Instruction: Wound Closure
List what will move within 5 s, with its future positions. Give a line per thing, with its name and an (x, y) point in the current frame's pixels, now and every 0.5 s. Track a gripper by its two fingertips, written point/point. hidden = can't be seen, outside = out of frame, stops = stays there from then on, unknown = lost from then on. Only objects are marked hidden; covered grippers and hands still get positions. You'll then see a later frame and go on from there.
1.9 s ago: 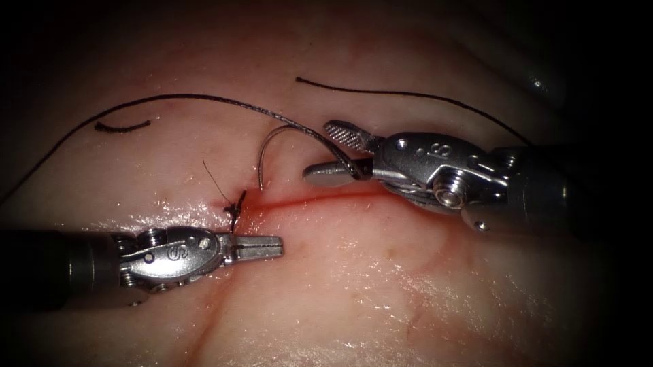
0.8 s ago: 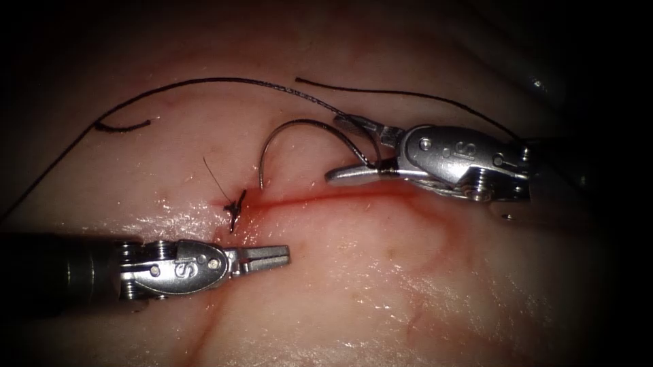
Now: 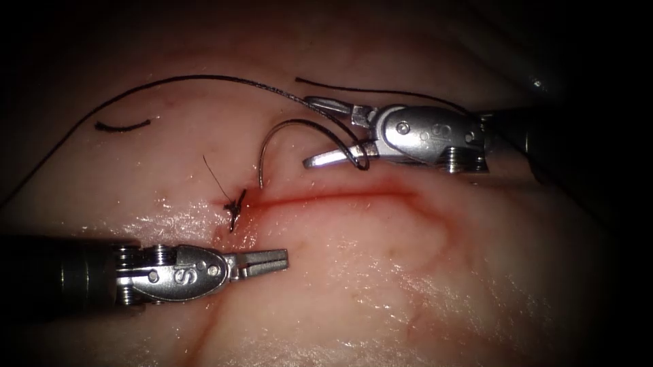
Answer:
curved suture needle: (305, 142) (305, 142) (305, 142) (301, 138) (298, 135) (309, 124) (320, 114) (327, 133) (331, 165) (328, 177) (324, 185)
long black suture thread: (230, 79) (230, 77) (230, 77) (235, 61) (225, 80) (227, 67) (229, 54) (242, 32) (249, 50) (249, 57) (247, 61)
left gripper: (287, 254)/(289, 264) (287, 255)/(289, 265) (286, 253)/(288, 263) (286, 254)/(288, 264) (285, 254)/(287, 264) (265, 223)/(283, 264) (246, 193)/(279, 264) (248, 178)/(292, 253) (254, 163)/(304, 248) (269, 163)/(310, 232) (286, 167)/(315, 213)
right gripper: (305, 100)/(304, 163) (295, 91)/(296, 154) (292, 91)/(291, 148) (281, 105)/(282, 122) (278, 101)/(276, 119) (293, 80)/(290, 99) (309, 58)/(304, 79) (320, 73)/(313, 92) (323, 106)/(316, 126) (322, 120)/(314, 141) (320, 130)/(312, 151)

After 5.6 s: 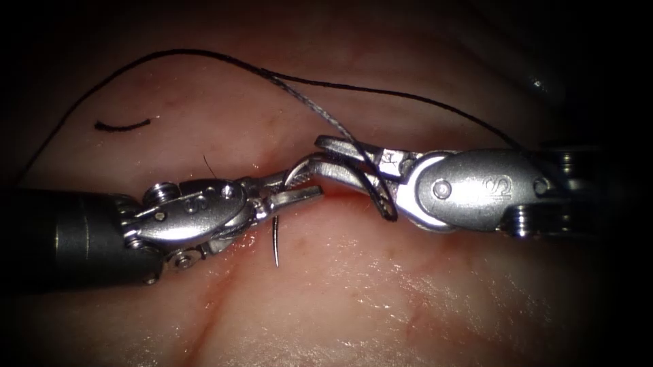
curved suture needle: (318, 194) (300, 195) (300, 194) (301, 202) (303, 210) (314, 193) (326, 168) (338, 144) (328, 136) (305, 134) (296, 135)
long black suture thread: (245, 64) (241, 57) (240, 56) (240, 56) (242, 59) (245, 52) (247, 44) (250, 36) (235, 49) (214, 66) (206, 77)
left gripper: (307, 172)/(321, 191) (322, 192)/(328, 203) (329, 202)/(334, 208) (332, 206)/(338, 216) (334, 211)/(340, 224) (321, 218)/(326, 230) (304, 225)/(308, 236) (287, 231)/(290, 242) (296, 223)/(299, 233) stops
right gripper: (317, 141)/(309, 163) (324, 107)/(303, 179) (308, 104)/(285, 186) (297, 101)/(273, 180) (288, 132)/(280, 168) (295, 122)/(290, 147) (305, 100)/(300, 123) (315, 79)/(310, 100) (304, 76)/(301, 98) (280, 76)/(276, 98) (272, 81)/(269, 101)

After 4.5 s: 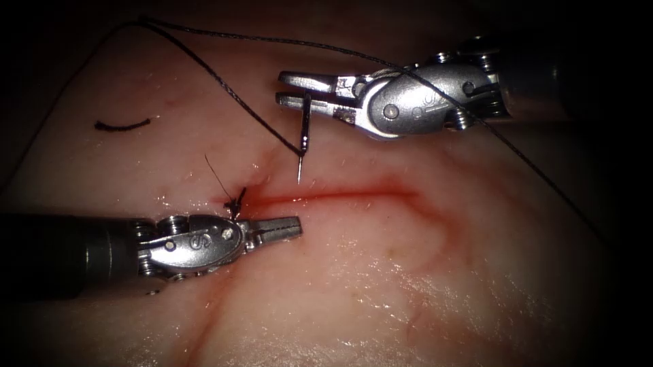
curved suture needle: (305, 134) (296, 135) (291, 144) (288, 168) (286, 196) (283, 221) (287, 228) (298, 201) (296, 182) (293, 167) (291, 152)
long black suture thread: (214, 66) (206, 77) (200, 93) (199, 119) (199, 147) (207, 169) (215, 172) (219, 144) (217, 127) (222, 110) (231, 90)
left gripper: (299, 220)/(302, 230) (298, 225)/(301, 235) (298, 231)/(300, 241) (294, 235)/(297, 244) (290, 237)/(292, 247) (288, 239)/(291, 248) (289, 240)/(291, 249) (293, 240)/(295, 250) (297, 244)/(298, 253) stops
right gripper: (280, 76)/(276, 98) (272, 81)/(269, 101) (268, 92)/(266, 111) (267, 116)/(265, 134) (266, 142)/(265, 160) (266, 169)/(265, 185) (271, 178)/(268, 193) (281, 151)/(278, 168) (280, 131)/(276, 149) (276, 119)/(272, 137) (273, 109)/(270, 127)

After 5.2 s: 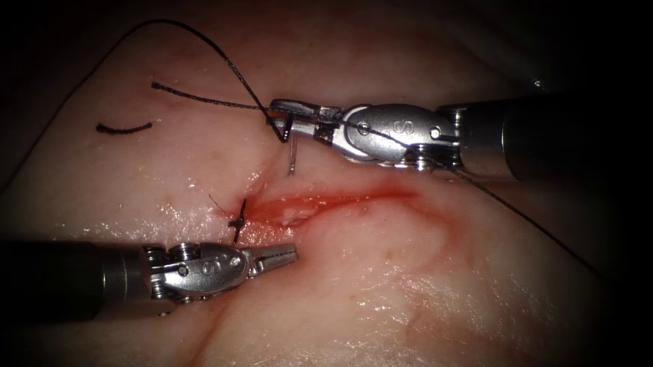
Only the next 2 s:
curved suture needle: (290, 146) (289, 148) (282, 178) (280, 197) (279, 215)
long black suture thread: (235, 82) (243, 59) (243, 73) (246, 88) (250, 102)
right gripper: (271, 105)/(269, 123) (270, 98)/(265, 111) (255, 126)/(252, 138) (256, 149)/(253, 160) (257, 172)/(254, 182)

